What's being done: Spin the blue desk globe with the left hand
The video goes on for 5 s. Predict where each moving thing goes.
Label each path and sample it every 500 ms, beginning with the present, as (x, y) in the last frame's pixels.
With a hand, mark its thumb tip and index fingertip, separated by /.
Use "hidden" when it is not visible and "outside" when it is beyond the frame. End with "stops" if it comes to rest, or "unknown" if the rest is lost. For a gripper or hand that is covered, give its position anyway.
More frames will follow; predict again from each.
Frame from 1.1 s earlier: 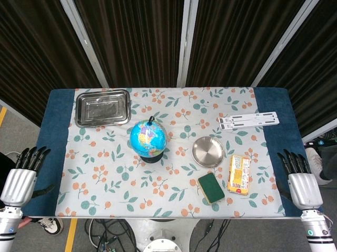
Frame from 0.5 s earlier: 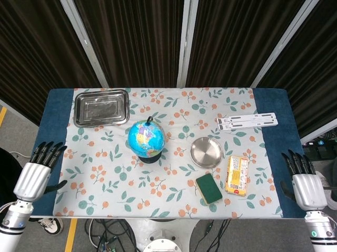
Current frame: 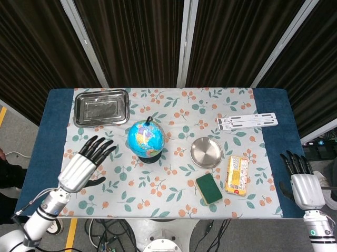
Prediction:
left hand: (105, 178)/(116, 146) (128, 178)/(145, 150) (135, 176)/(153, 149) (128, 173)/(144, 144) (125, 171)/(139, 142) (131, 173)/(148, 146) (133, 173)/(150, 146) (126, 171)/(141, 142) (122, 169)/(134, 139) (132, 174)/(148, 146) (132, 173)/(148, 145)

